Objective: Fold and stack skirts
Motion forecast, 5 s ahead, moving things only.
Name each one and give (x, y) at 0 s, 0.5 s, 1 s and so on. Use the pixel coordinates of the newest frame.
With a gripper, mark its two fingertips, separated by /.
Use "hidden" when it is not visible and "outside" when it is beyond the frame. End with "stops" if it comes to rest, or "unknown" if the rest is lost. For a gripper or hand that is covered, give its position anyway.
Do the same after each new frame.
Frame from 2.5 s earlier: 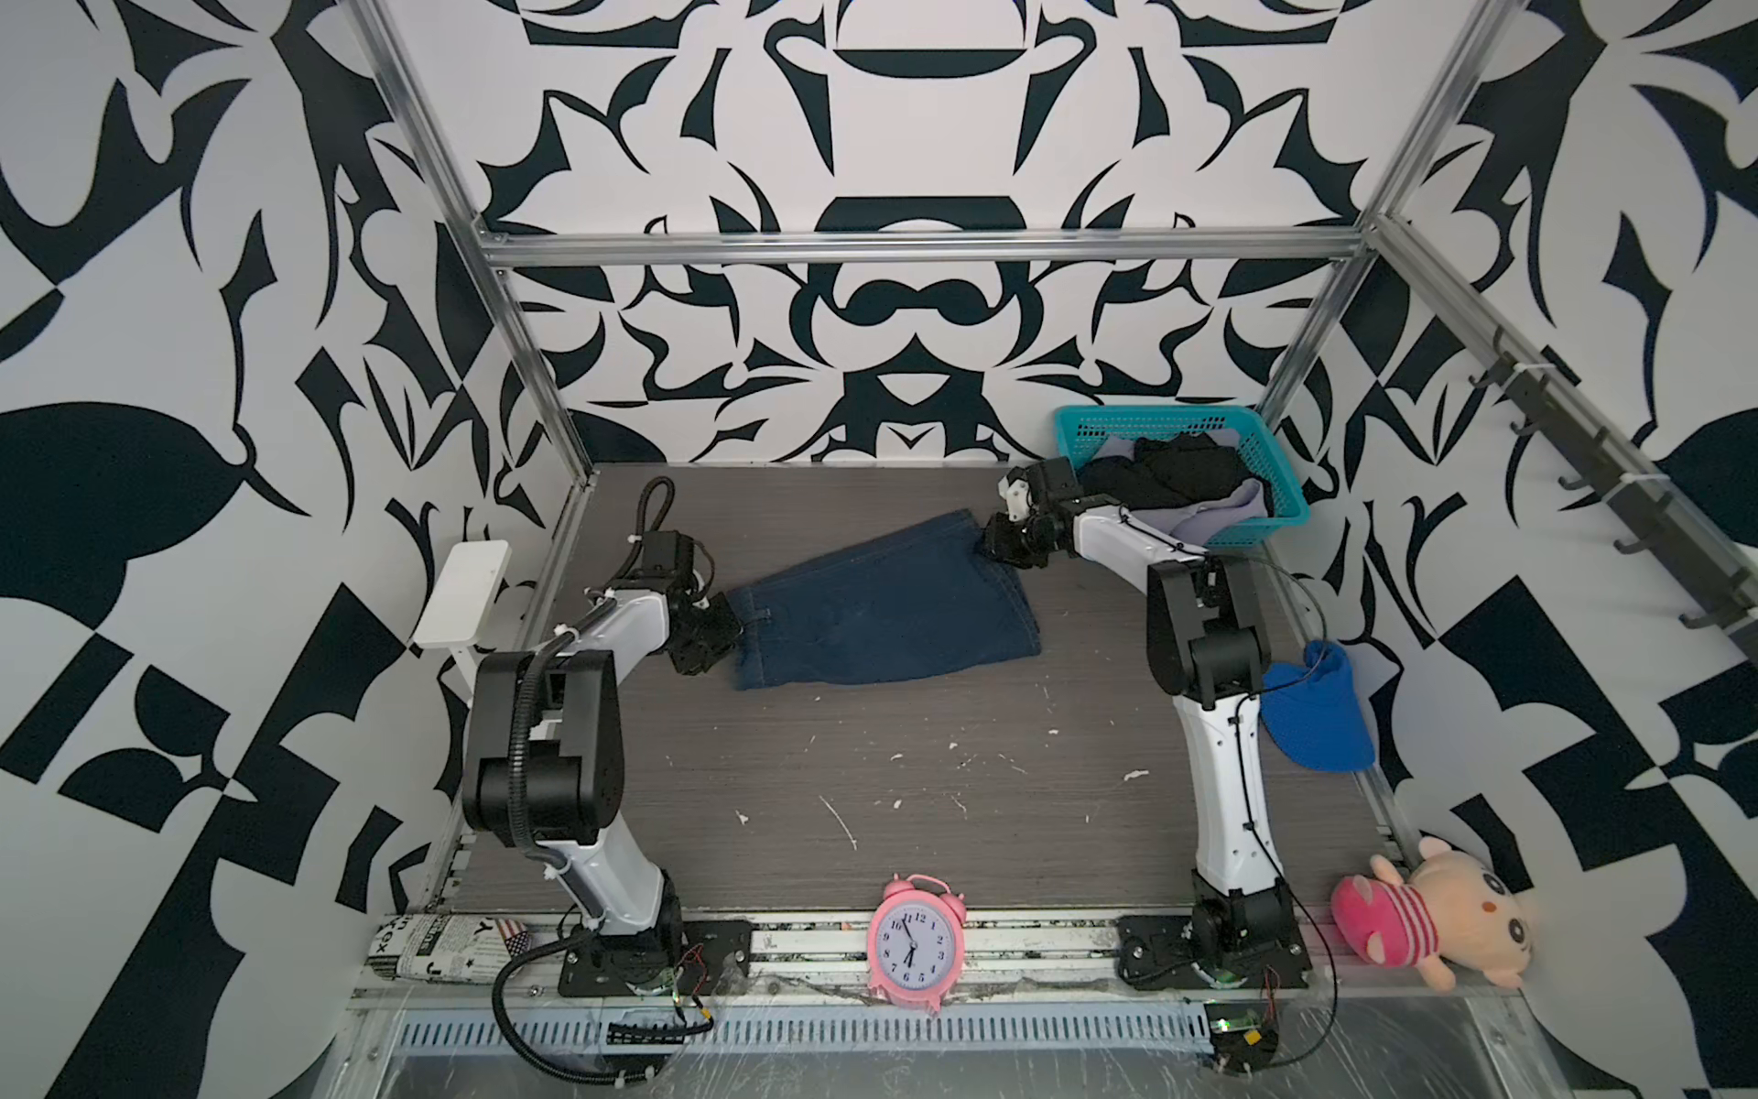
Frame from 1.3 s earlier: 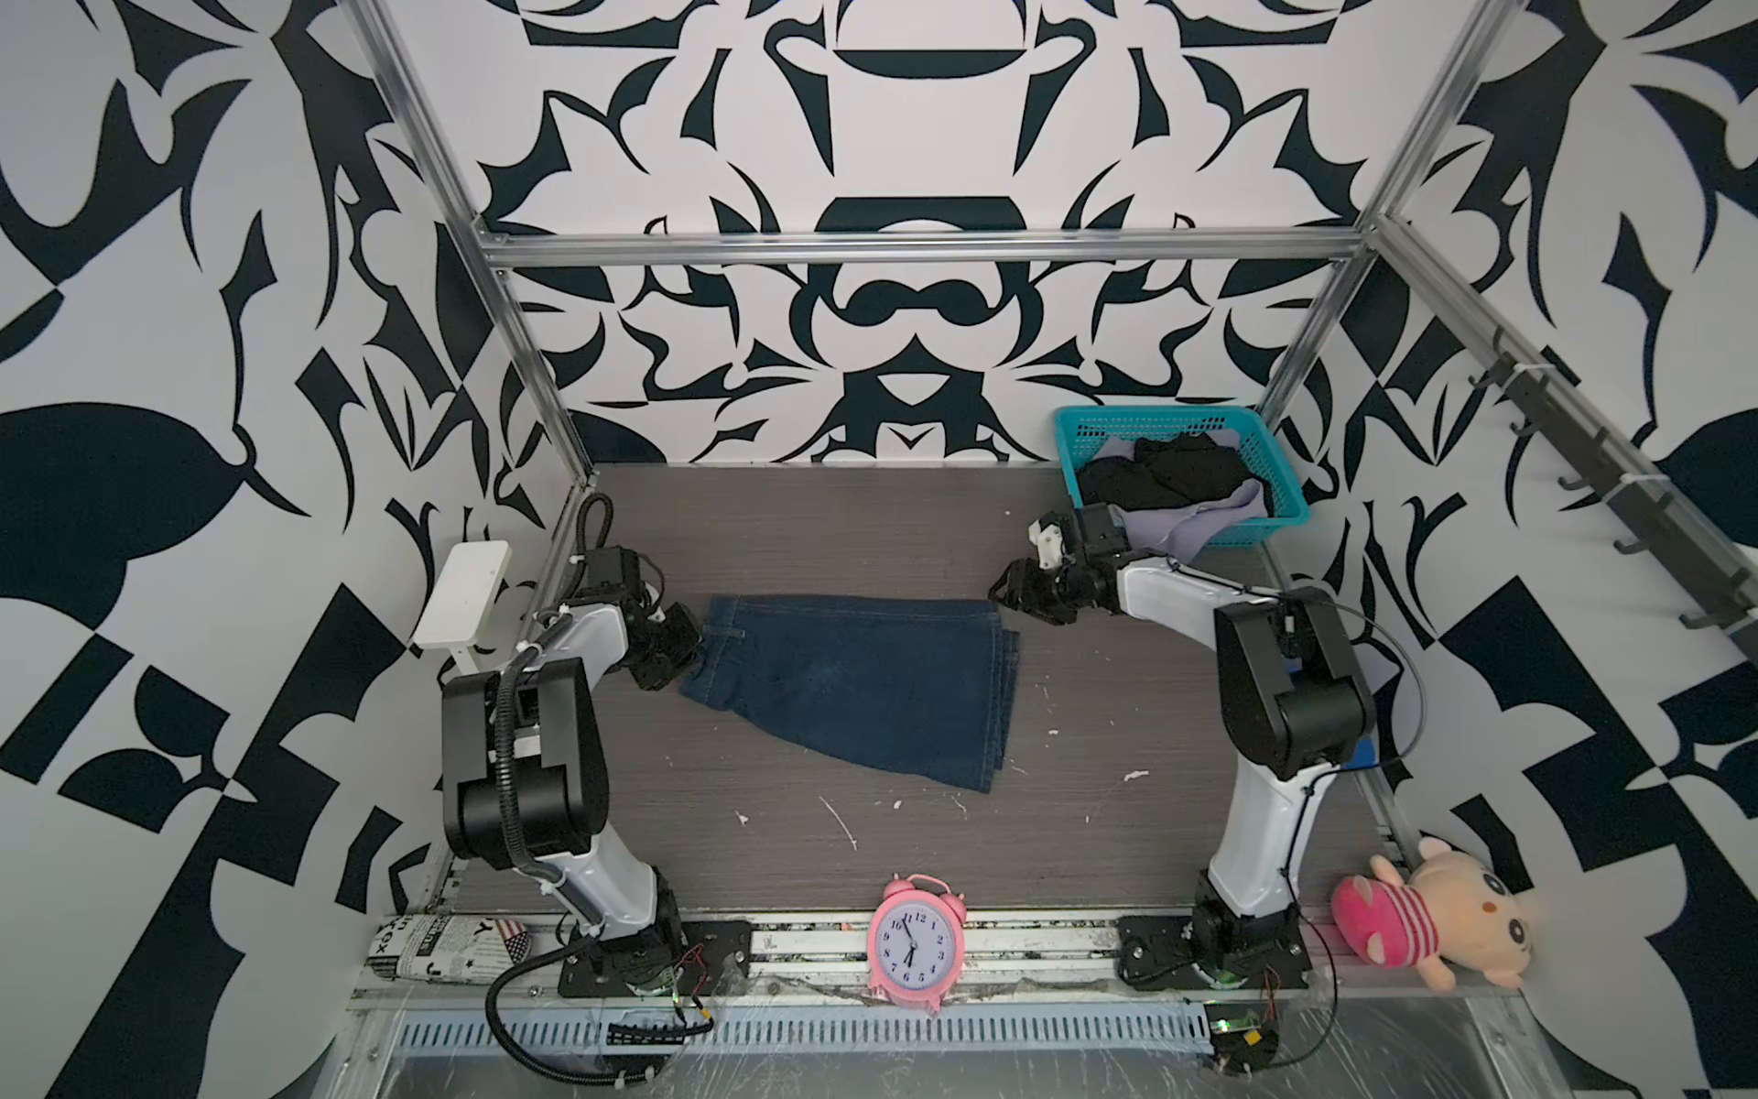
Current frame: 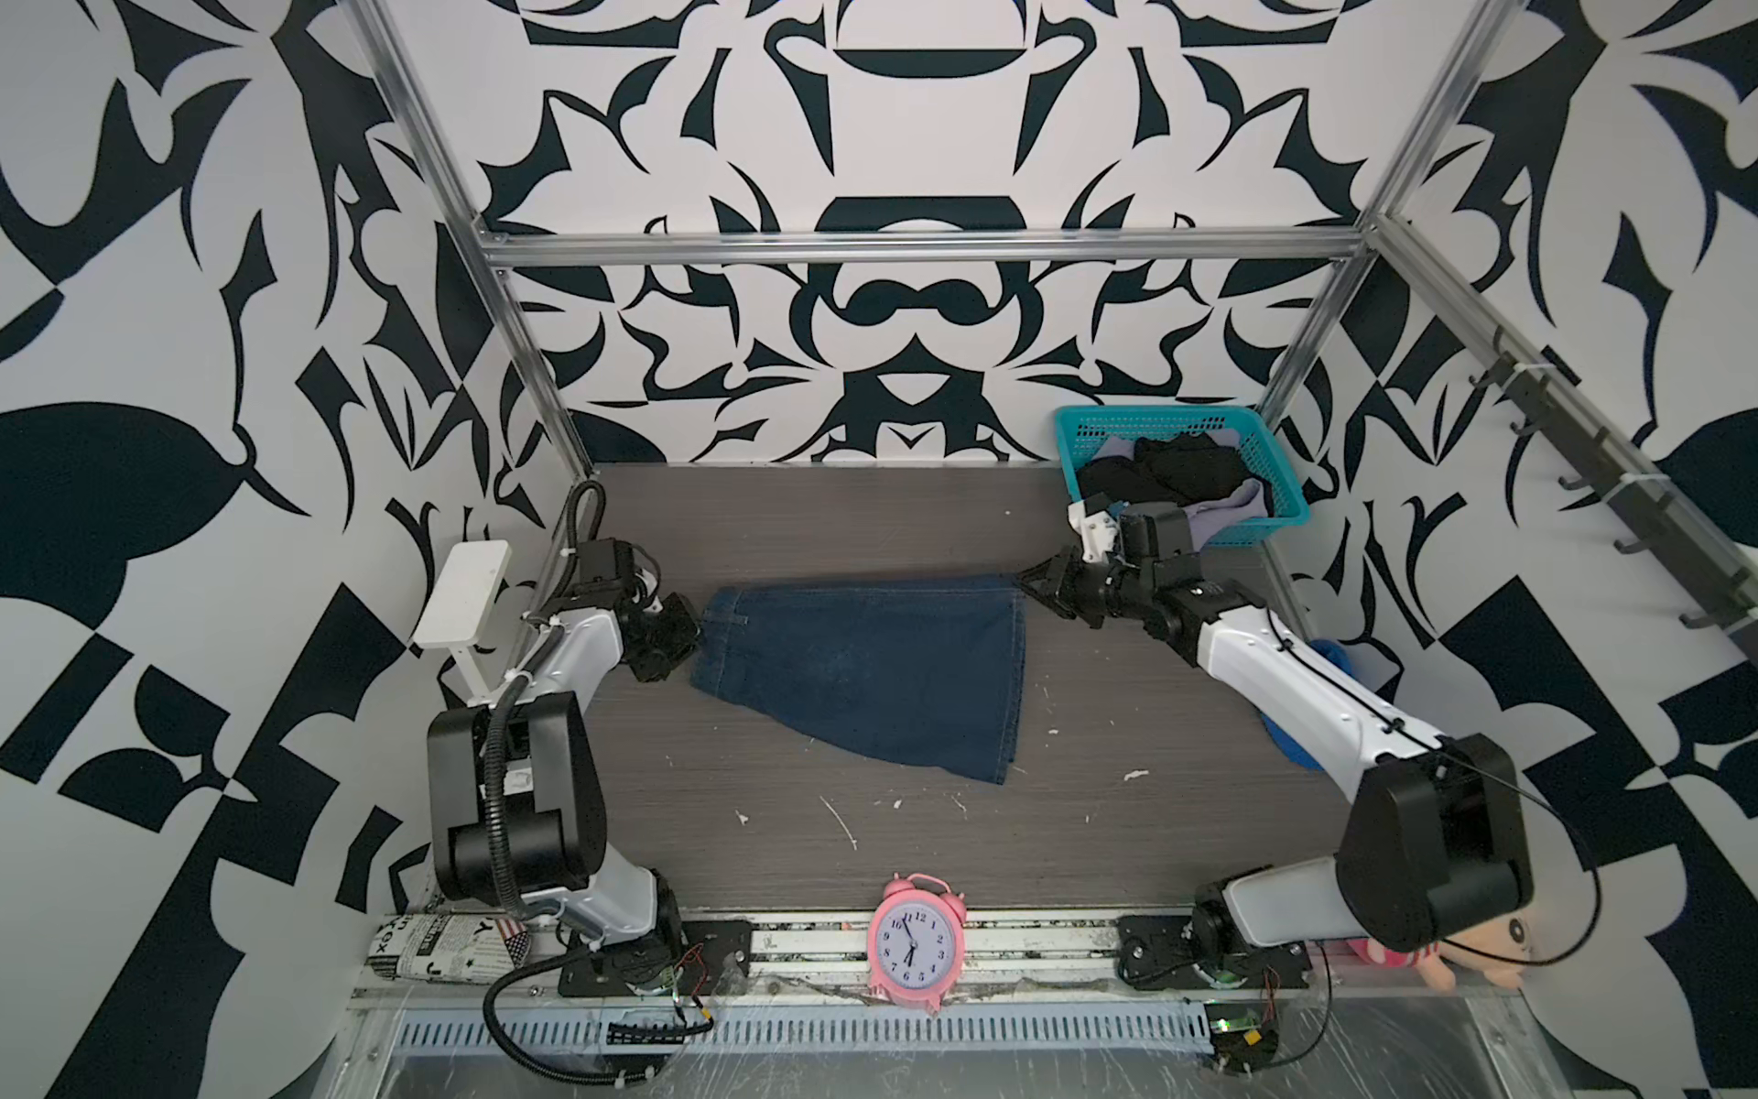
blue denim skirt: (882, 665) (880, 669) (880, 669) (881, 669) (879, 670) (893, 627) (907, 583) (912, 601) (904, 646) (903, 663) (904, 669)
robot's left gripper: (701, 642)/(703, 641) (702, 642)/(704, 640) (691, 638)/(709, 622) (694, 551)/(733, 524) (735, 595)/(744, 590) (736, 560)/(738, 559) (738, 515)/(740, 513) (735, 541)/(737, 540) (740, 647)/(741, 645) (735, 638)/(737, 637) (733, 666)/(735, 664)
robot's right gripper: (1016, 579)/(1016, 579) (1021, 625)/(1021, 625) (1016, 595)/(1017, 595) (1000, 592)/(1000, 592) (999, 589)/(999, 589) (1020, 530)/(1020, 530) (1026, 435)/(1027, 436) (1071, 475)/(1072, 475) (1072, 664)/(1072, 664) (1082, 675)/(1082, 675) (1085, 703)/(1085, 703)

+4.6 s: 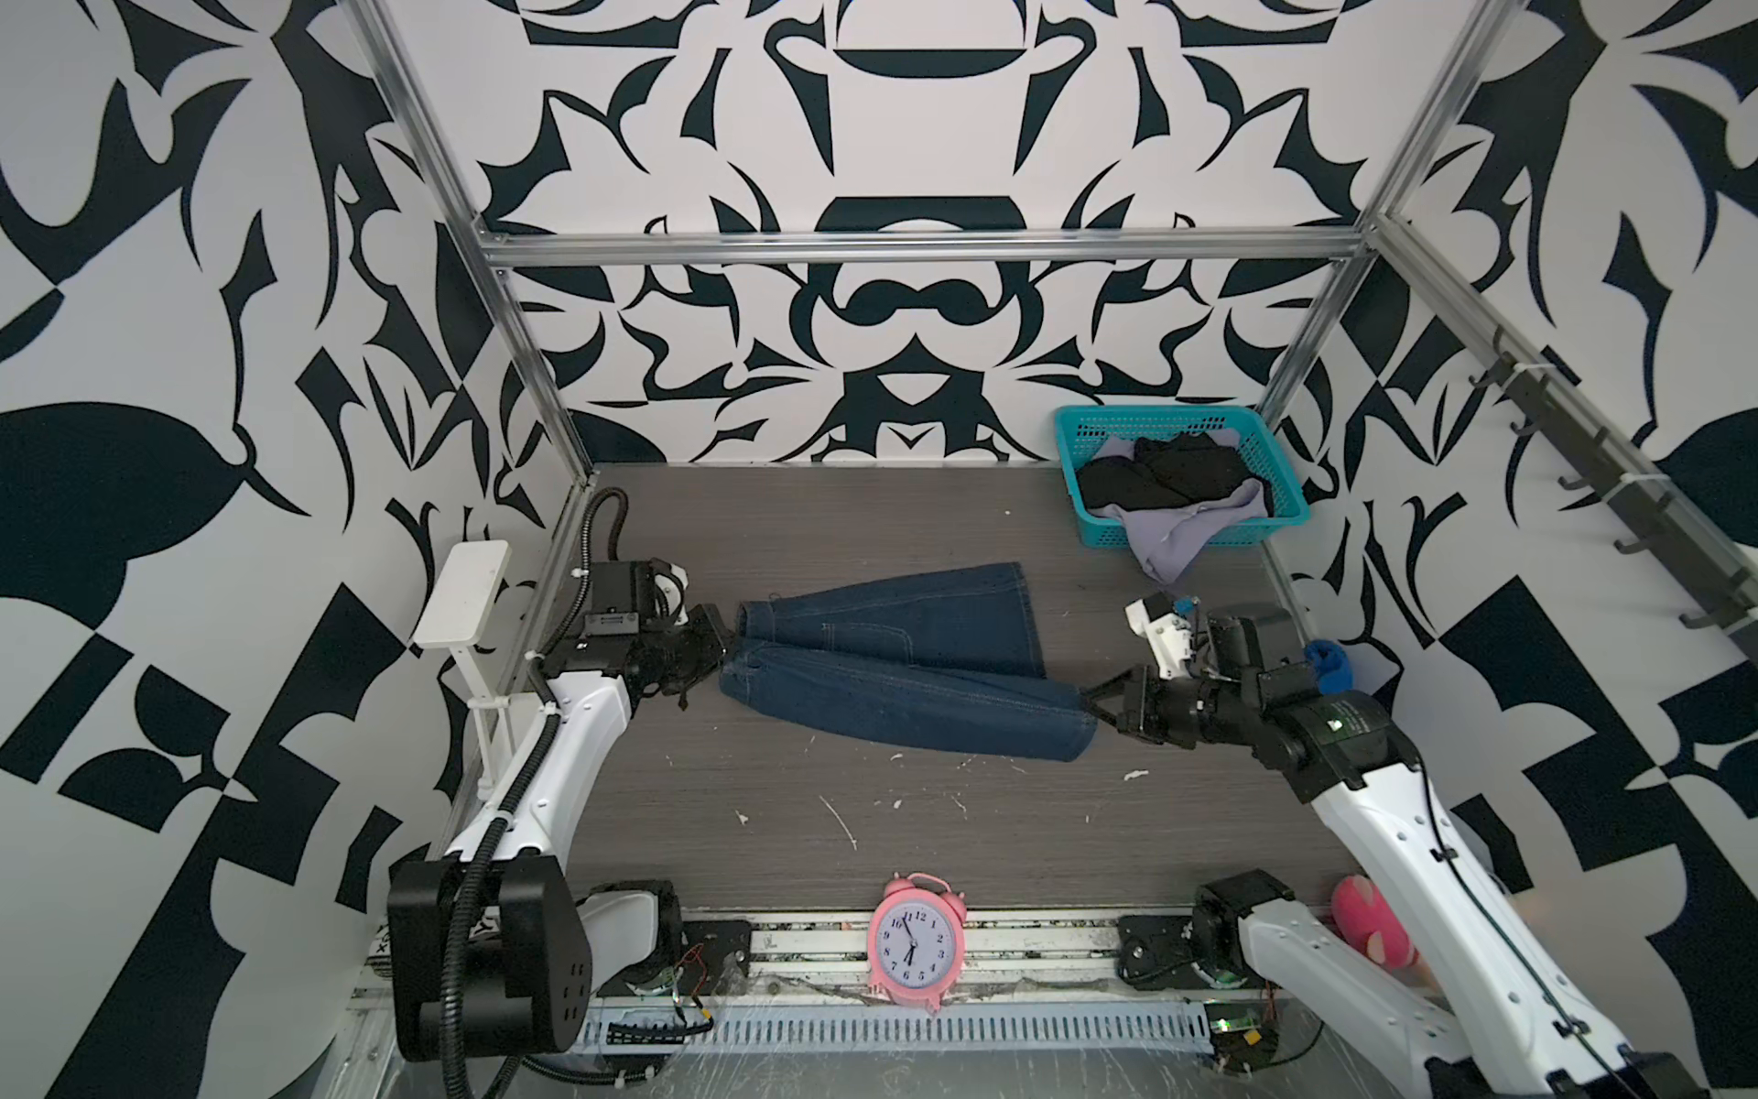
robot's left gripper: (735, 642)/(737, 641) (731, 664)/(733, 663) (729, 635)/(731, 633) (730, 625)/(732, 624) (727, 606)/(729, 605) (703, 612)/(737, 590) (703, 608)/(743, 585) (725, 644)/(748, 630) (723, 641)/(746, 626) (711, 637)/(738, 622) (730, 592)/(756, 579)
robot's right gripper: (1081, 699)/(1081, 699) (1081, 682)/(1082, 682) (1050, 614)/(1050, 614) (1026, 579)/(1026, 579) (1013, 555)/(1013, 555) (1008, 542)/(1036, 551) (1010, 563)/(1045, 574) (1004, 644)/(1029, 656) (1020, 644)/(1021, 644) (1031, 678)/(1032, 678) (1031, 650)/(1064, 658)

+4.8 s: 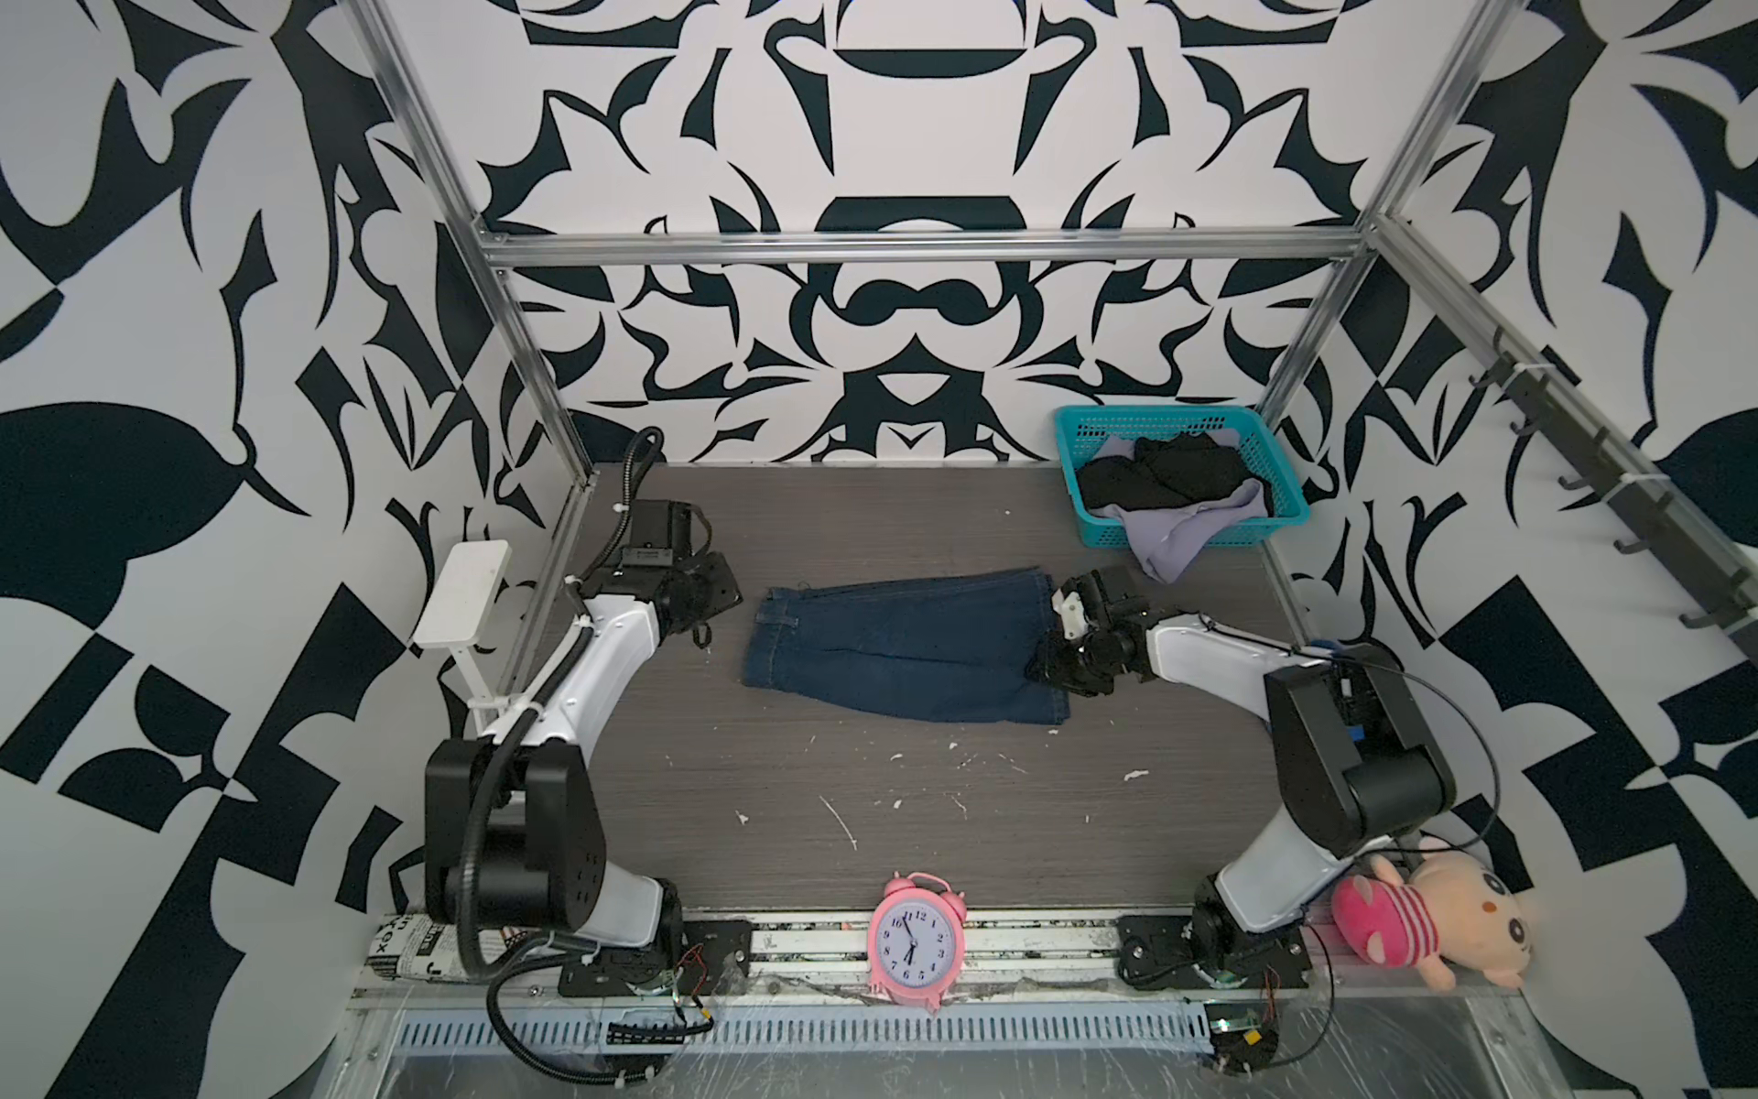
blue denim skirt: (915, 648) (918, 648) (920, 648) (920, 648) (920, 648) (874, 654) (868, 657) (879, 659) stops
robot's left gripper: (704, 601)/(736, 585) (767, 633)/(786, 622) (759, 646)/(772, 633) (756, 645)/(788, 613) (787, 636)/(792, 632) (731, 630)/(737, 626) (791, 591)/(798, 590) (865, 613)/(873, 614) (861, 610)/(901, 612) (924, 546)/(970, 546) (831, 612)/(856, 604)
robot's right gripper: (1025, 669)/(1047, 676) (1022, 635)/(1031, 636) (1037, 670)/(1038, 670) (1027, 662)/(1027, 662) (1022, 659)/(1022, 659) (975, 663)/(975, 663) (921, 664)/(921, 664) (921, 664)/(921, 664) (921, 664)/(921, 664) (922, 664)/(922, 664) (935, 672)/(937, 673)

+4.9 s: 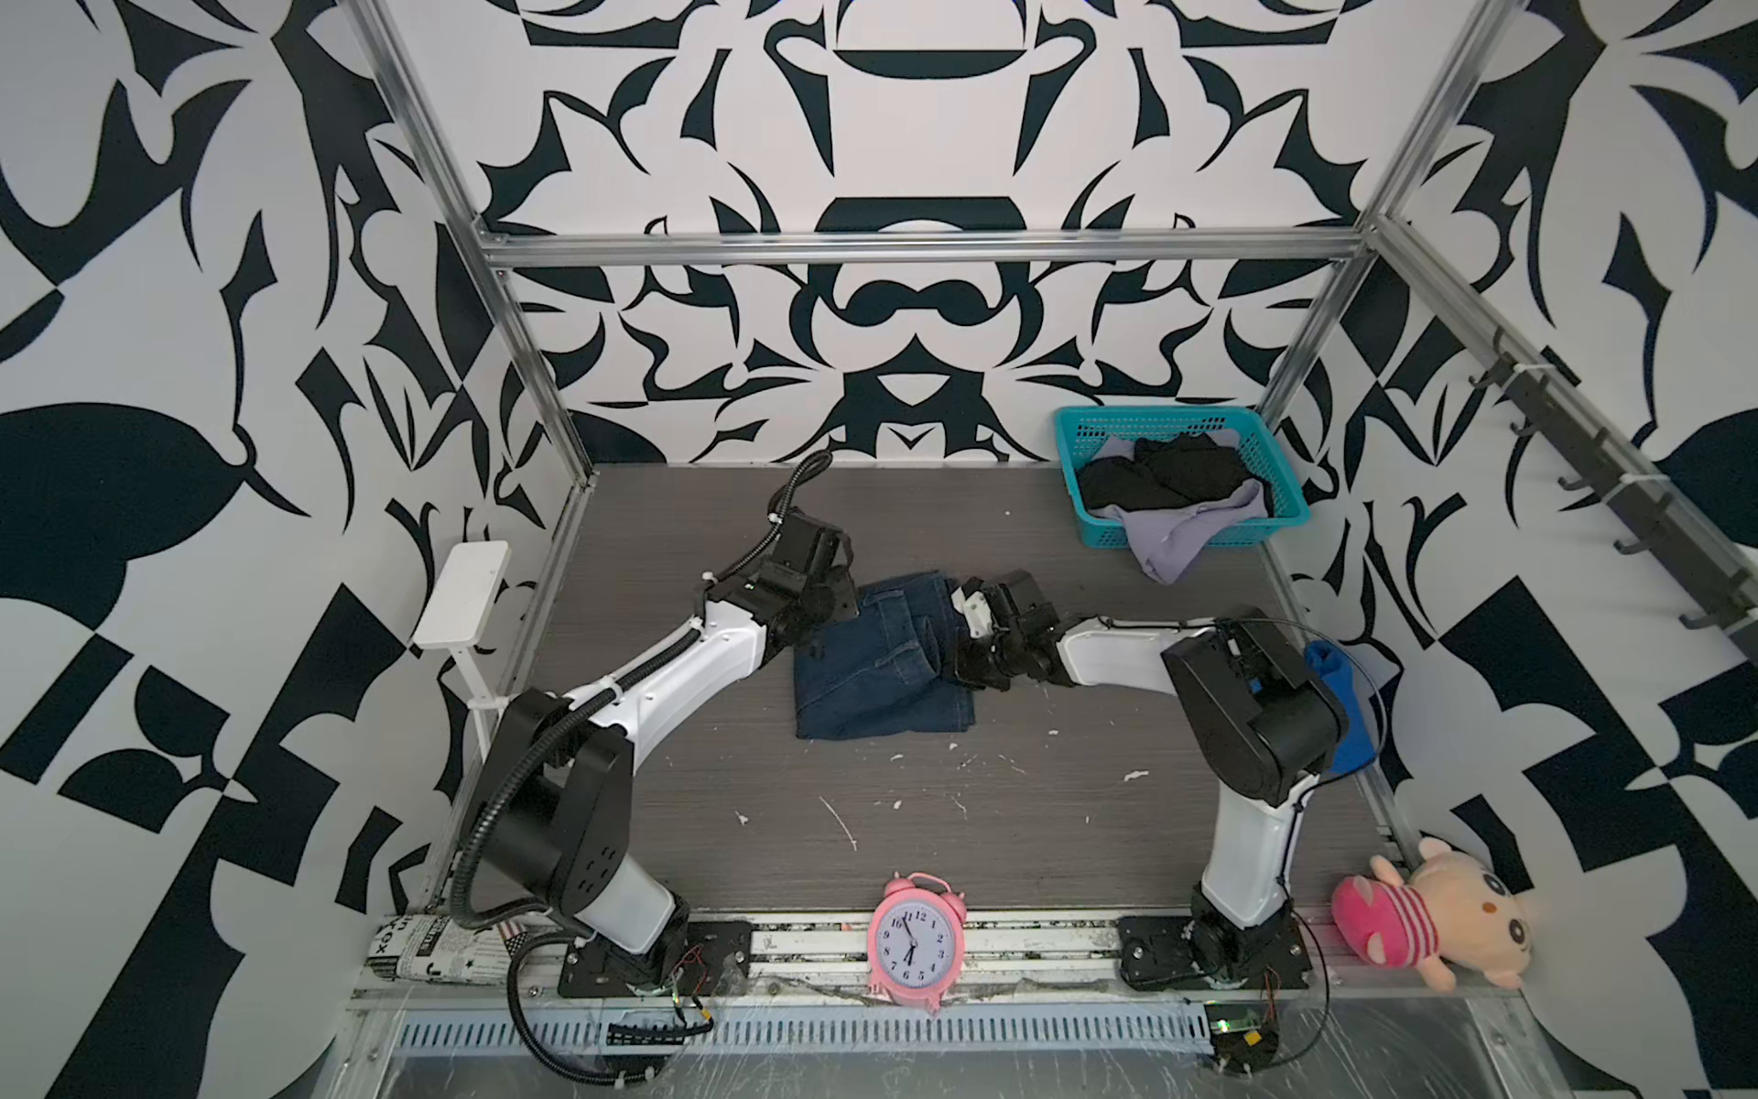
robot's left gripper: (826, 599)/(852, 591) (868, 637)/(888, 632) (883, 660)/(906, 655) (840, 654)/(859, 648) (825, 695)/(844, 689) (830, 652)/(848, 646) (814, 683)/(832, 676) (815, 616)/(837, 607) (816, 622)/(832, 614) (805, 618)/(823, 609) (788, 675)/(823, 655)
robot's right gripper: (928, 670)/(928, 670) (954, 616)/(961, 617) (925, 648)/(930, 649) (912, 681)/(916, 682) (927, 711)/(930, 711) (896, 626)/(900, 626) (918, 689)/(923, 689) (913, 666)/(918, 666) (895, 641)/(901, 641) (898, 655)/(905, 656) (904, 704)/(910, 705)

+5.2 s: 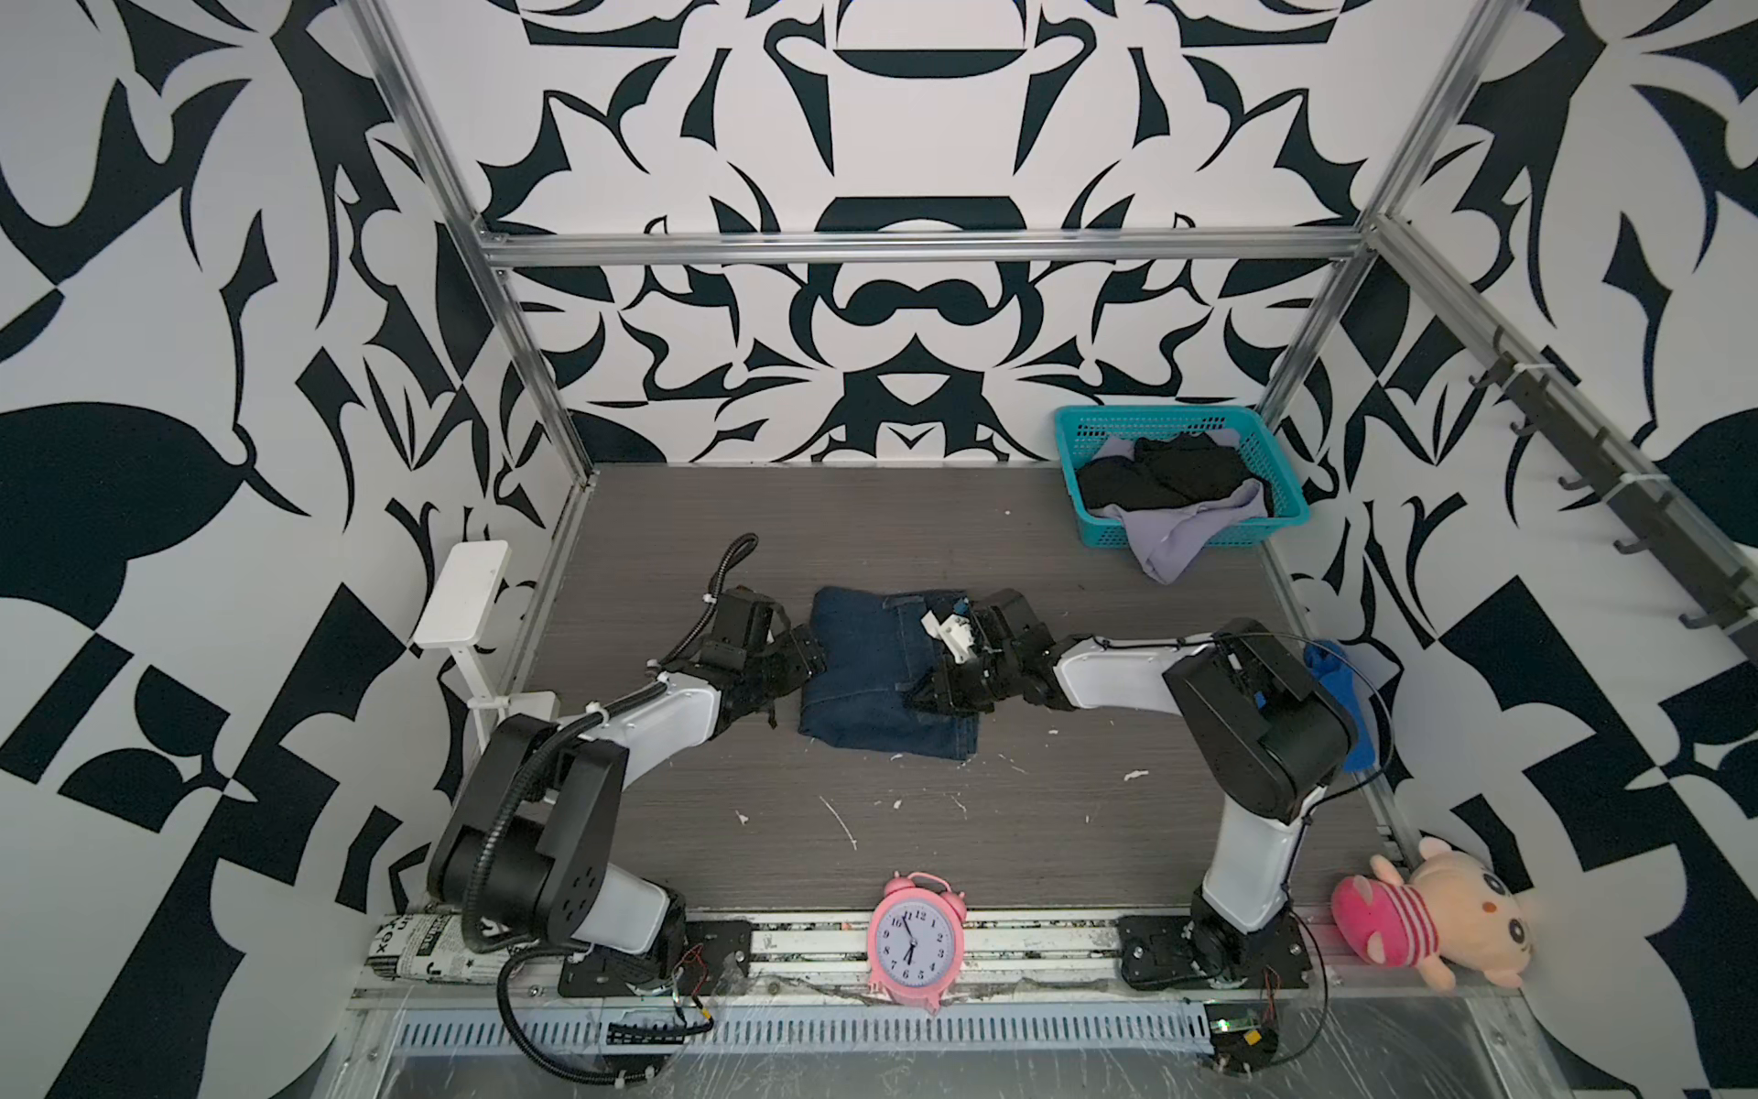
blue denim skirt: (890, 673) (890, 673) (835, 627) (780, 582) (725, 536) (686, 518) (666, 511) stops
robot's left gripper: (789, 677)/(830, 651) (830, 657)/(846, 648) (831, 657)/(836, 654) (783, 540)/(790, 540) (671, 501)/(677, 502) (610, 497)/(617, 498) (571, 483)/(611, 495) (545, 401)/(613, 419) (689, 385)/(760, 393) (842, 493)/(907, 497) (951, 550)/(1012, 561)
robot's right gripper: (904, 704)/(910, 704) (904, 703)/(910, 703) (912, 695)/(923, 696) (933, 626)/(962, 629) (928, 635)/(970, 634) (933, 646)/(977, 643) (935, 646)/(980, 644) (935, 639)/(980, 636) (939, 598)/(986, 596) (1024, 498)/(1076, 509) (1177, 486)/(1231, 517)

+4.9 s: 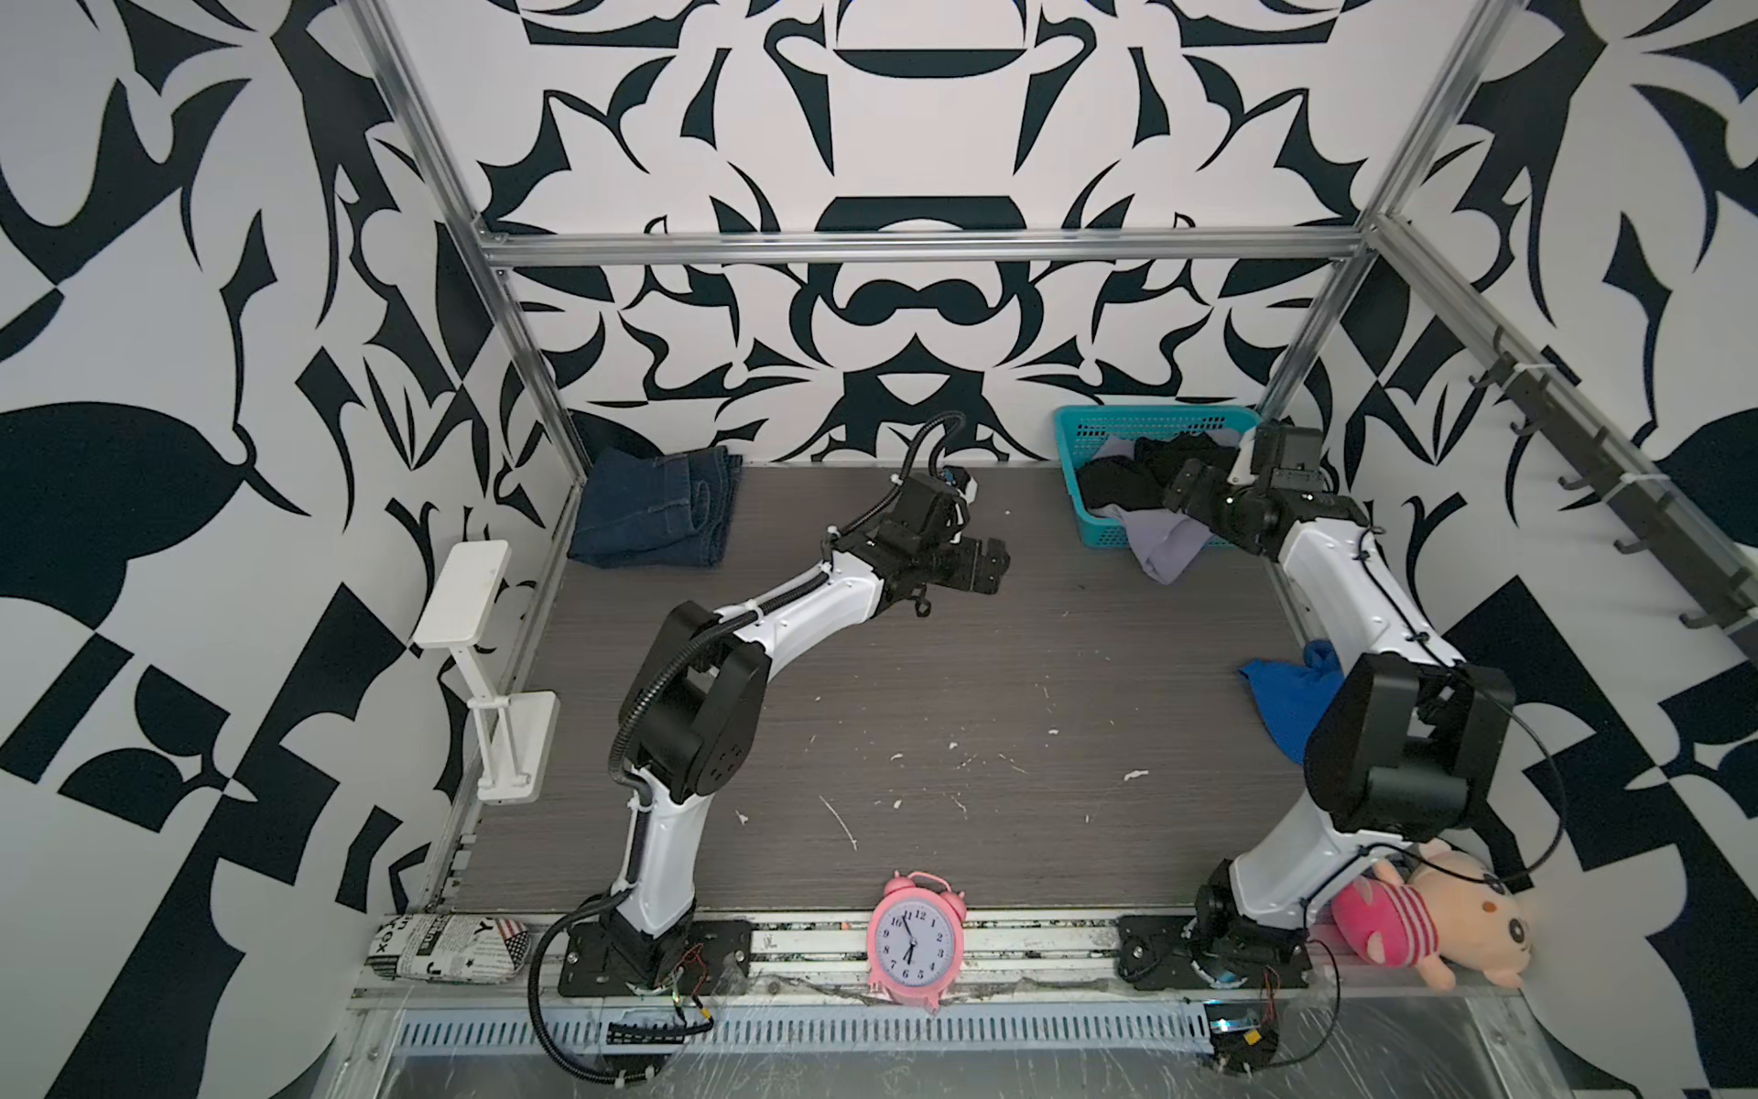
black skirt: (1167, 473) (1167, 473) (1167, 473) (1164, 471) (1178, 433) (1171, 405) (1081, 453) (1017, 538) (1007, 568) (1005, 579) (1001, 589)
robot's left gripper: (946, 549)/(1006, 560) (955, 548)/(1015, 559) (955, 548)/(1015, 559) (948, 556)/(1009, 567) (948, 549)/(1009, 559) (945, 525)/(1003, 537) (909, 531)/(968, 551) (868, 586)/(926, 625) (888, 615)/(940, 651) (909, 601)/(949, 628) (931, 607)/(932, 608)
robot's right gripper: (1165, 483)/(1220, 512) (1188, 467)/(1238, 495) (1157, 453)/(1209, 473) (1147, 470)/(1163, 475) (1168, 416)/(1170, 417) (1209, 277)/(1211, 278) (1103, 305)/(1105, 305) (1037, 429)/(1039, 429) (1005, 460)/(1006, 460) (998, 471)/(999, 470) (984, 471)/(998, 470)

